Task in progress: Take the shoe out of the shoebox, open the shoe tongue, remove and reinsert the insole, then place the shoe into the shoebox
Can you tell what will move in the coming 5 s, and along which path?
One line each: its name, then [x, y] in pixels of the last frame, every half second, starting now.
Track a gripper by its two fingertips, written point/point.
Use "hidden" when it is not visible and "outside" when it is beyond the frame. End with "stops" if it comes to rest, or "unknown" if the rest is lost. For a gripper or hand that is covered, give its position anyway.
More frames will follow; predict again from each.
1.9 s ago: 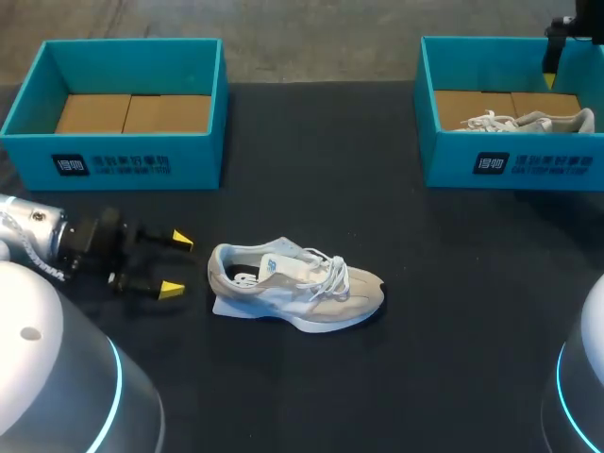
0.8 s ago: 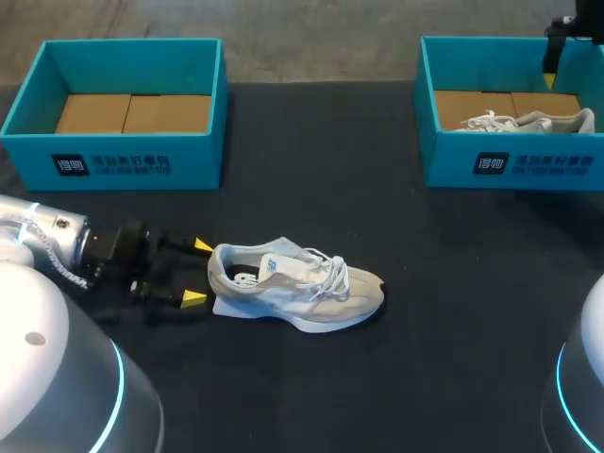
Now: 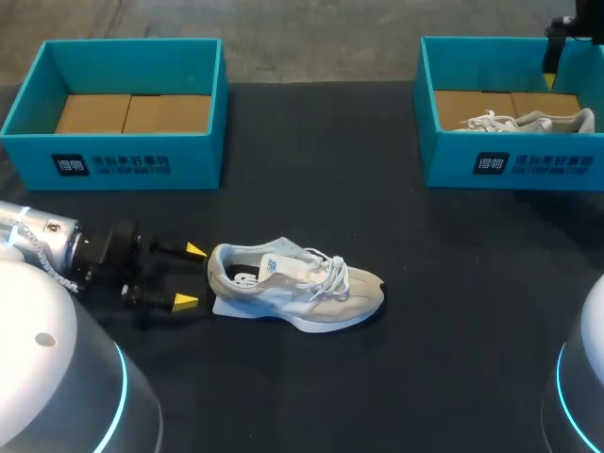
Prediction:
robot's left gripper: [204, 260]/[197, 299] [180, 257]/[171, 295] [181, 257]/[171, 295] [187, 255]/[175, 294] [200, 258]/[191, 297] [214, 258]/[206, 297] [226, 259]/[217, 298] [239, 263]/[230, 302] [248, 265]/[240, 304] [257, 268]/[248, 306] [258, 270]/[250, 306]

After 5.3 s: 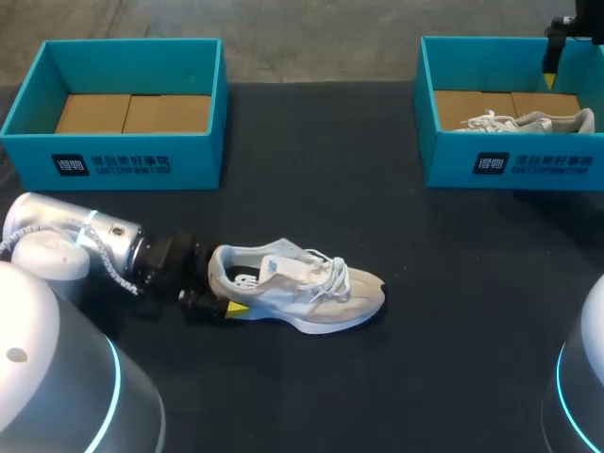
robot's right gripper: [553, 86]/outside [553, 86]/outside [547, 82]/[602, 88] [501, 111]/[558, 119] [449, 138]/[505, 149] [459, 141]/[516, 152] [442, 145]/[499, 156] [372, 190]/[428, 203] [318, 217]/[374, 226] [285, 242]/[340, 246] [248, 257]/[301, 256]

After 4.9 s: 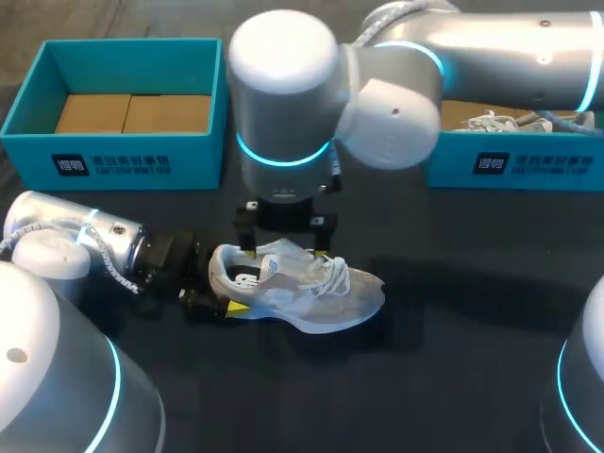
robot's right gripper: [255, 255]/[309, 255] [223, 265]/[276, 260] [218, 274]/[269, 261] [233, 271]/[283, 257] [248, 269]/[298, 257] [251, 270]/[300, 257] [255, 273]/[304, 259] [255, 275]/[303, 262] [255, 272]/[306, 263] [259, 271]/[310, 264] [260, 264]/[312, 258]

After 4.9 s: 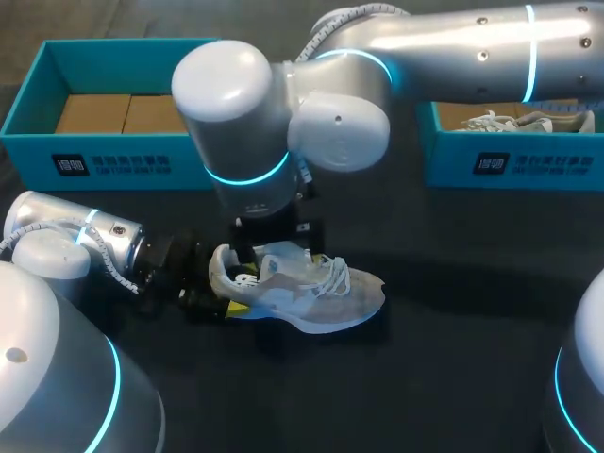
robot's right gripper: [259, 265]/[311, 259] [254, 268]/[305, 261] [260, 271]/[310, 262] [262, 275]/[311, 265] [268, 275]/[317, 263] [277, 270]/[326, 260] [297, 259]/[321, 257] [301, 263]/[315, 263] [303, 257]/[305, 257] [327, 251]/[328, 252] [354, 257]/[356, 258]

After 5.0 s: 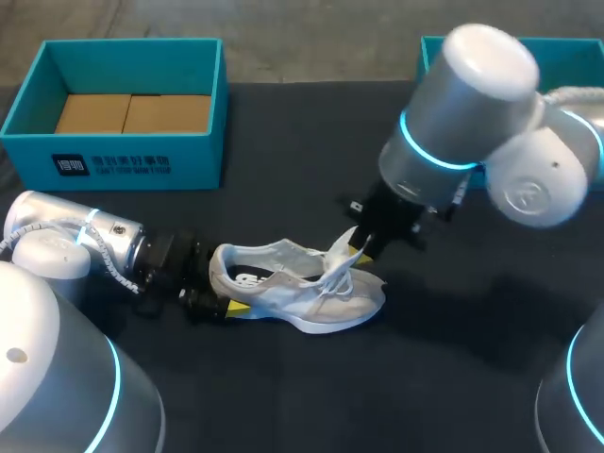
robot's right gripper: [354, 257]/[356, 258] [363, 262]/[364, 263] [368, 267]/[369, 268] [345, 235]/[372, 266] [327, 211]/[367, 247] [328, 218]/[338, 222] [331, 210]/[331, 210] [334, 203]/[334, 203] [297, 202]/[297, 202] [295, 201]/[295, 201] [283, 201]/[283, 201]

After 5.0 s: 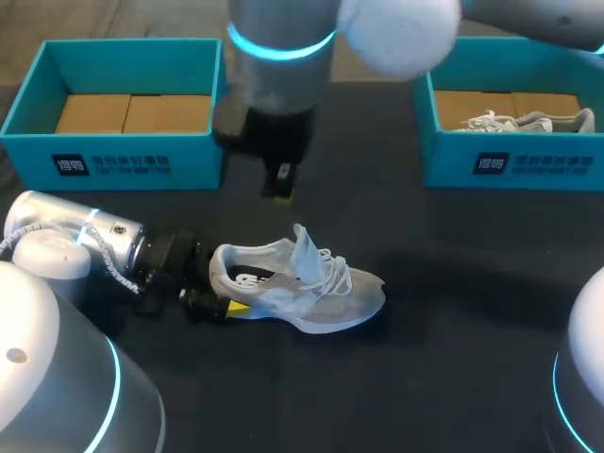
robot's right gripper: [283, 201]/[283, 201] [256, 229]/[256, 229] [255, 235]/[255, 235] [257, 245]/[257, 245] [259, 250]/[259, 250] [275, 266]/[275, 266] [280, 278]/[280, 278] [287, 281]/[287, 281] [290, 279]/[290, 278] [293, 283]/[296, 275] [293, 288]/[297, 277]

